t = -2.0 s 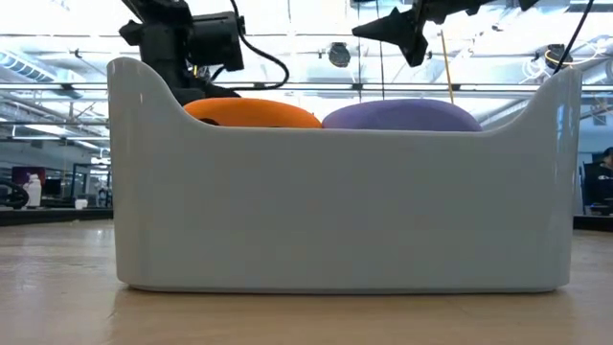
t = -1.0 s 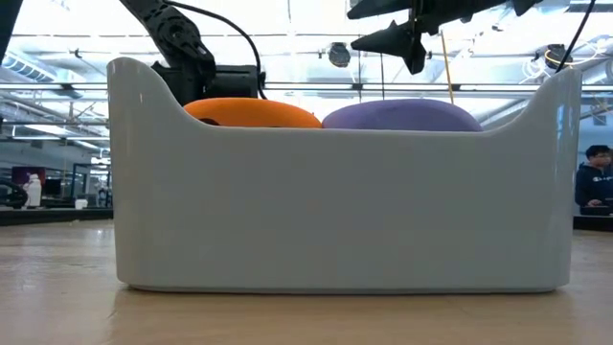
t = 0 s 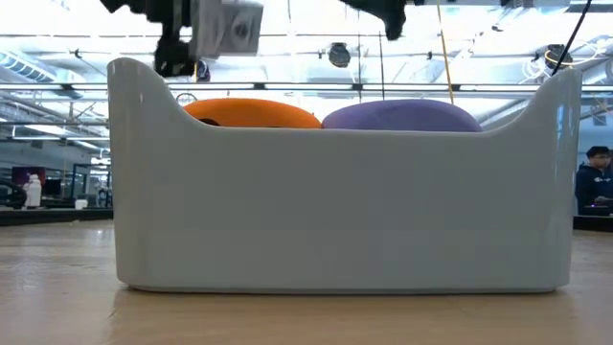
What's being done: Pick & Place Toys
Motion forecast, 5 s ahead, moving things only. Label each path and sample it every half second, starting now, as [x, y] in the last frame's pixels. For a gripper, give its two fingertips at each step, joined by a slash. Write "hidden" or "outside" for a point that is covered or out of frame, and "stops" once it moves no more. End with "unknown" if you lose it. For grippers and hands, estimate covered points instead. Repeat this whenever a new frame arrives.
grey printed toy box: [226, 27] hidden hidden hidden hidden hidden [308, 48] hidden hidden hidden hidden
robot's left gripper: [214, 64]/[219, 12] outside outside outside outside outside outside outside outside outside outside
robot's right gripper: outside/[339, 0] outside outside outside outside outside [312, 51]/[313, 59] [301, 128]/[304, 134] [296, 160]/[301, 166] [295, 159]/[304, 171] [304, 100]/[312, 119]

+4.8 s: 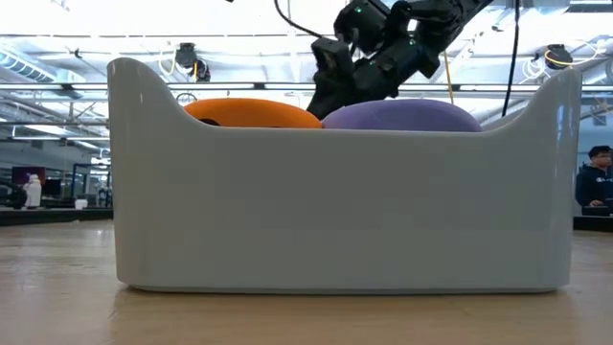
small whitish block: hidden hidden hidden hidden hidden hidden hidden hidden hidden [408, 92] [368, 90]
robot's left gripper: outside outside outside outside [207, 22]/outside [216, 22]/outside [217, 21]/outside [217, 22]/outside [218, 26]/outside [257, 9]/outside [271, 17]/outside
robot's right gripper: [296, 136]/[308, 154] [350, 65]/[351, 79] [486, 67]/[472, 84] [522, 124]/[509, 134] [516, 174]/[509, 188] [490, 210]/[484, 212] [496, 242]/[488, 239] [488, 241]/[486, 240] [449, 168]/[450, 176] [402, 86]/[403, 100] [348, 86]/[353, 93]

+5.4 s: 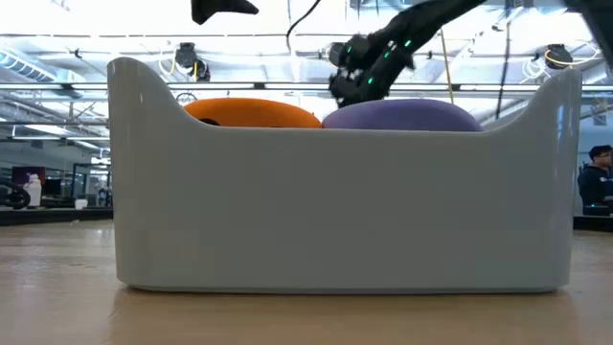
robot's left gripper: [264, 9]/outside [238, 14]/outside [234, 21]/outside [235, 15]/outside [237, 9]/outside [237, 9]/outside [237, 8]/outside [238, 12]/outside [237, 14]/outside stops
robot's right gripper: [334, 135]/[339, 139] [321, 169]/[325, 172] [326, 182]/[330, 183] [324, 185]/[329, 187] [320, 167]/[328, 170] [339, 96]/[344, 102] [414, 111]/[412, 118] [433, 165]/[423, 170] [441, 199]/[427, 196] [437, 209]/[422, 204] [439, 211]/[428, 209]

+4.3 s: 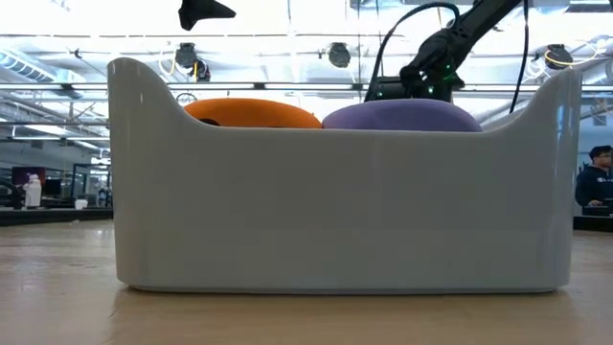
robot's right gripper: [432, 205]/[419, 200] [442, 212]/[428, 208] [435, 212]/[430, 210] [433, 195]/[428, 194] [414, 130]/[413, 130] [418, 159]/[413, 157] [408, 173]/[431, 174] [419, 191]/[449, 191] [421, 211]/[453, 214] [427, 212]/[443, 213] [420, 193]/[433, 195]

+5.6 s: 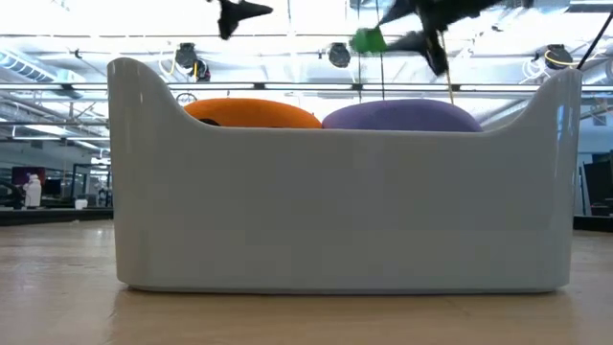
small green toy: [368, 41] [356, 1] hidden hidden hidden hidden hidden hidden [333, 66] hidden hidden
robot's left gripper: [270, 9]/outside outside outside outside outside outside outside outside [340, 80]/[344, 70] [328, 146]/[334, 142] [307, 176]/[313, 175]
robot's right gripper: [369, 45]/[375, 59] outside outside outside outside outside outside outside [417, 23]/[421, 52] [415, 90]/[423, 119] [414, 89]/[421, 119]

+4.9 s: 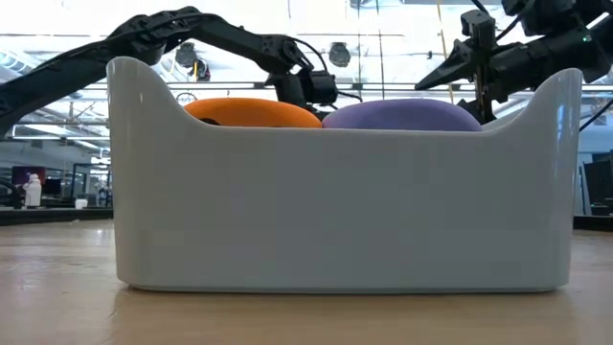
robot's left gripper: [309, 172]/[315, 170] [305, 182]/[311, 181] [313, 181]/[316, 180] [313, 181]/[316, 180] [315, 181]/[321, 179] [329, 144]/[337, 133] [320, 8]/outside outside outside outside outside
robot's right gripper: [414, 89]/[421, 119] [414, 89]/[421, 119] [414, 89]/[421, 119] [414, 89]/[421, 119] [414, 89]/[421, 119] [415, 68]/[419, 99] [446, 30]/[444, 47] [484, 23]/[483, 25] [466, 64]/[466, 64] [463, 78]/[463, 78] [463, 79]/[463, 80]

